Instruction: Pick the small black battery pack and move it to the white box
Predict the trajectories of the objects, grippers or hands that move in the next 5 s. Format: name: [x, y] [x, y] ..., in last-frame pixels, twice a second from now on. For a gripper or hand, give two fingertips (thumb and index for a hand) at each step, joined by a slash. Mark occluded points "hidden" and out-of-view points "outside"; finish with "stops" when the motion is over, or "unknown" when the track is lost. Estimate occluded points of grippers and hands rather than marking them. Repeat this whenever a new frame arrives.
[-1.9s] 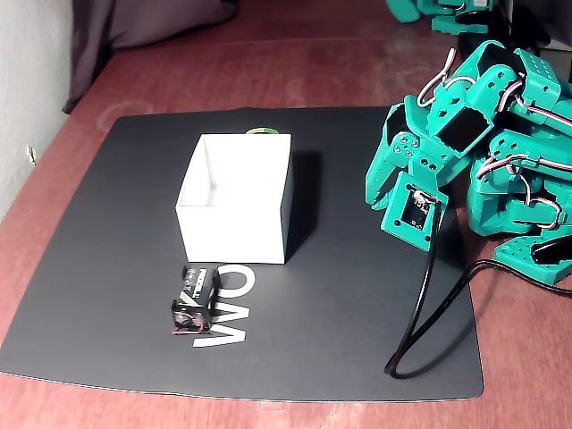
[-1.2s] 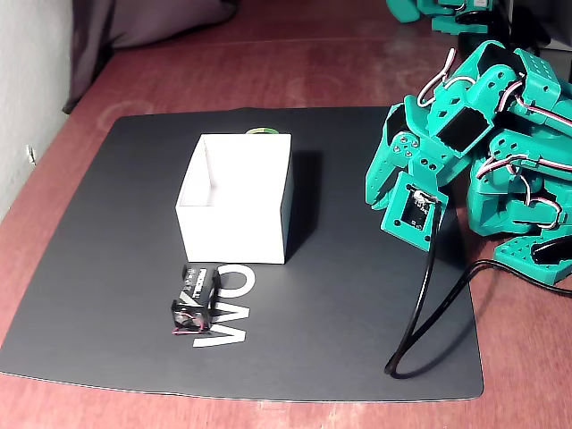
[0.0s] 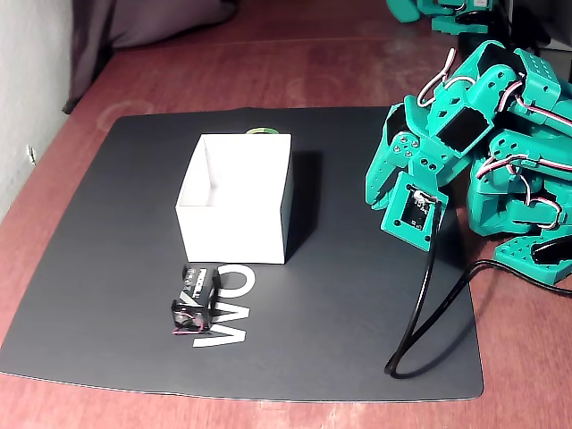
gripper: [360, 205]/[360, 205] [360, 205]/[360, 205] [360, 205]/[360, 205] [360, 205]/[360, 205] [360, 205]/[360, 205] [364, 211]/[364, 211] [352, 194]/[352, 194] [313, 165]/[313, 165] [248, 172]/[248, 171] [216, 204]/[216, 204] [197, 258]/[197, 257]

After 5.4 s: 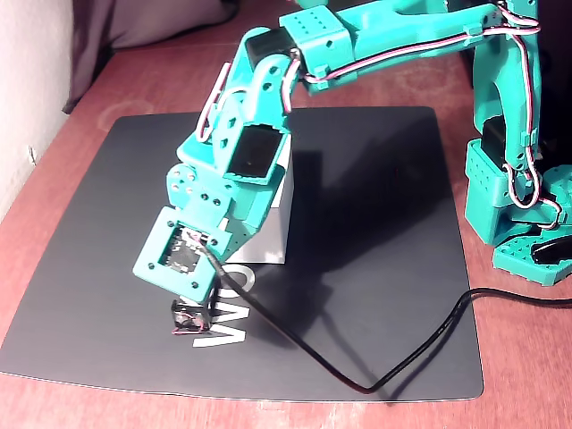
operator's hand: outside outside [299, 1]/[282, 3] [295, 1]/[274, 2] [295, 1]/[274, 7] [295, 1]/[273, 12] [301, 1]/[266, 16] [311, 2]/[255, 5] [311, 2]/[253, 1] [310, 3]/[252, 1] [312, 5]/[257, 7]
gripper: [180, 271]/[180, 271] [170, 267]/[170, 267] [168, 263]/[175, 253] [175, 273]/[183, 263] [187, 286]/[200, 269] [203, 299]/[214, 280] [207, 303]/[216, 281] [210, 313]/[220, 284] [207, 315]/[223, 287] [198, 314]/[214, 287] [194, 308]/[211, 281]

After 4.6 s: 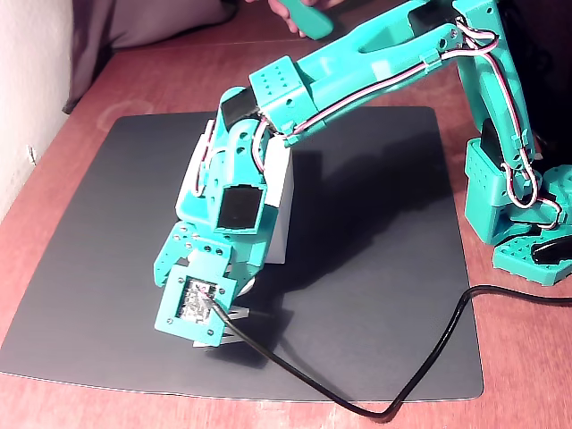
operator's hand: [309, 3]/[252, 1] [312, 5]/[258, 8] [316, 9]/[266, 16] [319, 11]/[274, 19] [321, 10]/[280, 19] [321, 9]/[281, 18] [318, 7]/[278, 15] [316, 6]/[277, 13] [308, 2]/[272, 5] [301, 1]/[279, 3] [301, 1]/[285, 2]
gripper: [198, 312]/[214, 285] [195, 309]/[209, 287] [206, 315]/[216, 296] [211, 317]/[221, 299] [214, 317]/[222, 301] [220, 316]/[227, 301] [217, 316]/[224, 300] [217, 316]/[224, 300] [213, 314]/[221, 299] [207, 312]/[214, 297] [197, 302]/[203, 287]

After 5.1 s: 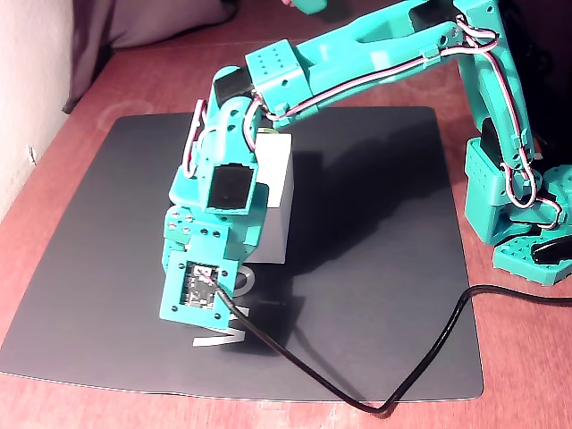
small black battery pack: hidden [175, 253] [164, 169] [189, 108] [221, 132] [234, 155] [235, 163] [236, 171] [236, 171] [231, 192] [226, 208]
gripper: [191, 296]/[197, 280] [168, 267]/[173, 252] [143, 174]/[149, 161] [182, 96]/[192, 87] [220, 139]/[230, 129] [228, 166]/[236, 155] [231, 172]/[239, 161] [231, 172]/[239, 161] [231, 172]/[239, 161] [230, 172]/[242, 154] [223, 162]/[235, 143]

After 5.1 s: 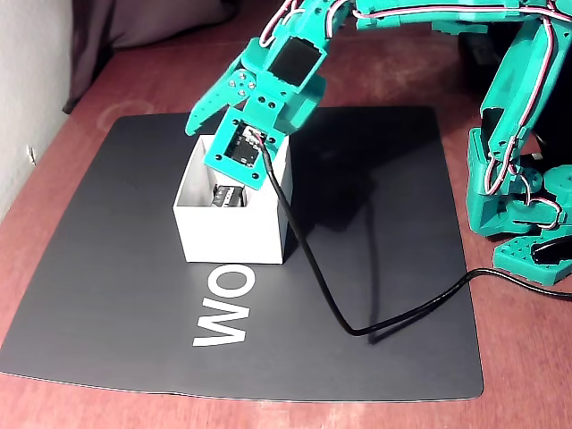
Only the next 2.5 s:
gripper: [216, 158]/[228, 140] [210, 159]/[218, 141] [297, 182]/[302, 165] [330, 186]/[330, 180] [354, 193]/[354, 188] [357, 205]/[357, 205]

